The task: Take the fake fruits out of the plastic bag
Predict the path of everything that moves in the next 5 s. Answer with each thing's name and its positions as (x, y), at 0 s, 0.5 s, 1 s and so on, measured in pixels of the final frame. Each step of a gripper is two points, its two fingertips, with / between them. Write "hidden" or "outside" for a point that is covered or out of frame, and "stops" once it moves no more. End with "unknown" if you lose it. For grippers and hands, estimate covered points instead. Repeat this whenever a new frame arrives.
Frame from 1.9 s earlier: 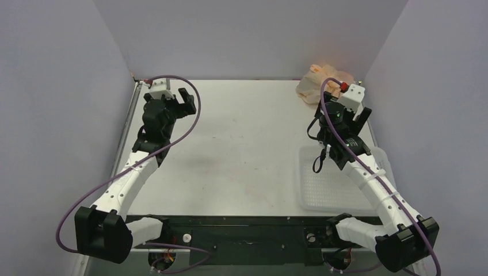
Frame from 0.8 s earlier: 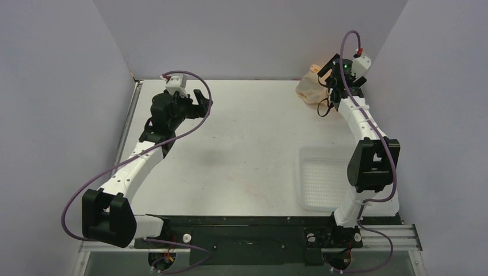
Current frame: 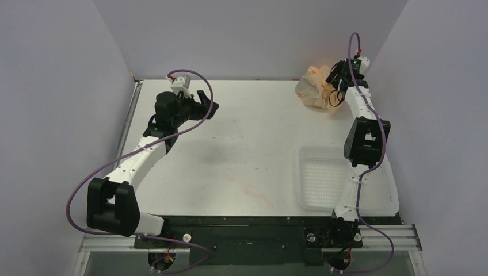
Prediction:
peach plastic bag: (320, 88) (303, 101) (265, 127) (236, 152) (236, 155) stops
robot's left gripper: (202, 104)/(218, 104) (202, 102)/(217, 102) (207, 105)/(221, 104) (224, 116)/(234, 114) (218, 111)/(231, 112) (226, 141)/(242, 146) (227, 158)/(242, 159) (220, 159)/(231, 159) (229, 155)/(229, 155) (233, 161)/(233, 161) (233, 164)/(233, 164)
robot's right gripper: (330, 78)/(340, 85) (304, 104)/(304, 104) (263, 125)/(263, 125) (243, 155)/(243, 155) (254, 163)/(266, 161) (250, 164)/(265, 162) (258, 163)/(269, 161) (244, 166)/(254, 163) (242, 155)/(254, 153) (239, 153)/(250, 152) (238, 155)/(247, 155)

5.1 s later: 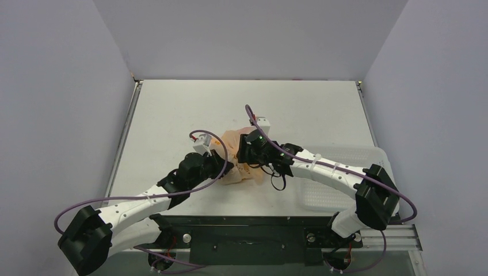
robot's left gripper: (234, 164)/(234, 164) (235, 168)/(235, 168) (224, 167)/(224, 167) (215, 175)/(215, 175) (209, 149)/(217, 150) (220, 144)/(229, 148) (226, 154)/(229, 156) (213, 143)/(213, 143) (205, 137)/(205, 137) (209, 138)/(209, 138) (209, 139)/(209, 139)
robot's right gripper: (238, 155)/(247, 155) (238, 154)/(242, 154) (242, 146)/(242, 146) (248, 142)/(248, 142) (247, 146)/(247, 146) (247, 146)/(247, 146) (244, 146)/(244, 146) (256, 135)/(256, 135) (256, 130)/(258, 130) (244, 135)/(253, 137) (234, 132)/(243, 137)

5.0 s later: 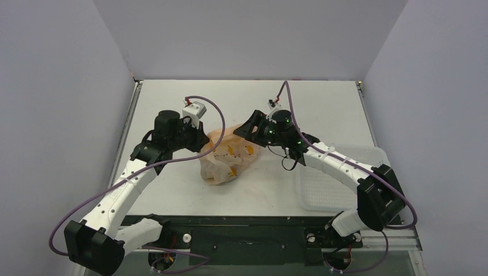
peach plastic bag: (230, 155) (225, 150) (220, 145) (212, 140) (219, 145) (219, 145) (219, 145) (219, 145) (219, 146) (217, 148) (215, 150)
robot's left gripper: (209, 139)/(209, 139) (209, 139)/(209, 139) (201, 136)/(201, 136) (204, 136)/(204, 136) (217, 144)/(217, 144) (218, 145)/(218, 145) (219, 146)/(219, 146) (219, 146)/(219, 146) (215, 140)/(220, 145) (222, 121)/(227, 123) (218, 130)/(218, 130)
robot's right gripper: (234, 132)/(243, 137) (240, 131)/(244, 134) (242, 107)/(242, 107) (225, 87)/(225, 88) (249, 114)/(262, 117) (237, 150)/(250, 142) (235, 153)/(247, 143) (232, 154)/(244, 144) (240, 164)/(240, 164) (242, 166)/(242, 166) (233, 178)/(233, 178)

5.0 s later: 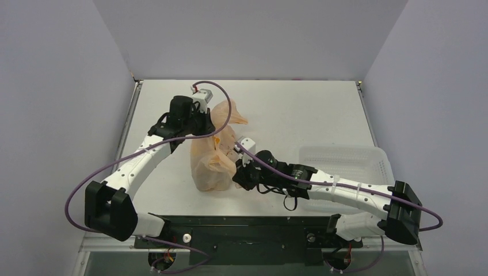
red round fake fruit: hidden hidden hidden hidden hidden hidden hidden (222, 136) hidden hidden (208, 139)
robot's left gripper: (215, 128)/(215, 128) (189, 124)/(189, 124) (197, 122)/(197, 122) (210, 121)/(210, 121) (220, 127)/(220, 127) (221, 128)/(221, 128) (219, 128)/(222, 130) (219, 133)/(223, 135) (181, 120)/(181, 120) (149, 121)/(149, 121) (186, 120)/(186, 120)
robot's right gripper: (233, 179)/(233, 179) (220, 183)/(220, 183) (207, 212)/(213, 203) (219, 162)/(228, 156) (216, 151)/(221, 150) (210, 149)/(216, 149) (220, 145)/(220, 145) (223, 142)/(223, 142) (237, 142)/(237, 142) (274, 120)/(274, 120) (256, 139)/(265, 139)

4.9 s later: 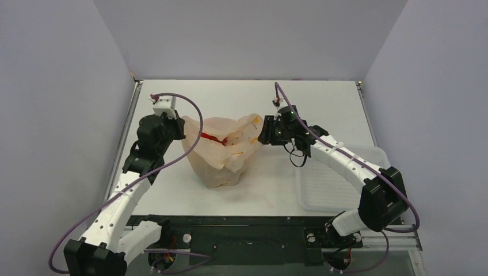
peach plastic bag: (222, 149) (223, 150) (224, 152) (225, 155) (226, 156) (226, 156) (227, 156) (228, 151) (231, 150) (237, 152) (236, 153)
red round fake fruit: (208, 139) (208, 138) (208, 138) (210, 139) (211, 139) (212, 139) (213, 137) (214, 134) (218, 134) stops
robot's left gripper: (183, 119)/(183, 119) (192, 121)/(192, 121) (192, 120)/(192, 120) (193, 120)/(193, 120) (195, 121)/(195, 121) (197, 121)/(197, 121) (198, 121)/(198, 121) (200, 122)/(200, 122) (205, 125)/(205, 125) (216, 130)/(216, 130) (212, 125)/(212, 125)
robot's right gripper: (258, 139)/(265, 139) (252, 125)/(268, 121) (220, 179)/(221, 178) (216, 185)/(224, 179) (234, 152)/(246, 149) (235, 153)/(244, 153) (238, 141)/(245, 142) (241, 124)/(241, 124) (242, 105)/(242, 105) (243, 107)/(243, 107) (249, 113)/(252, 115)

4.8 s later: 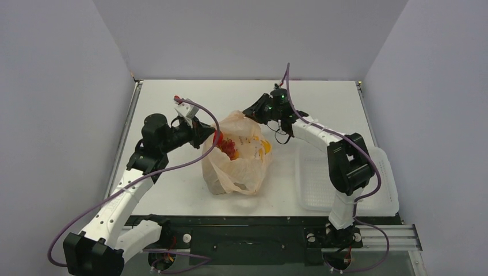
peach plastic bag: (236, 154) (236, 151) (235, 149) (233, 148) (230, 141) (231, 140) (234, 140) (235, 141) (234, 146) (234, 151) (231, 153)
robot's left gripper: (215, 128)/(215, 128) (205, 121)/(205, 121) (204, 121)/(204, 121) (198, 119)/(198, 119) (186, 117)/(186, 117) (196, 121)/(196, 121) (201, 123)/(201, 123) (202, 123)/(202, 123) (205, 125)/(205, 125) (198, 147)/(203, 147) (187, 168)/(196, 165)
robot's right gripper: (243, 112)/(244, 113) (264, 115)/(274, 116) (264, 145)/(280, 144) (272, 148)/(272, 148) (277, 131)/(277, 131) (267, 129)/(278, 127) (233, 143)/(239, 141) (226, 155)/(230, 153) (229, 180)/(233, 178) stops

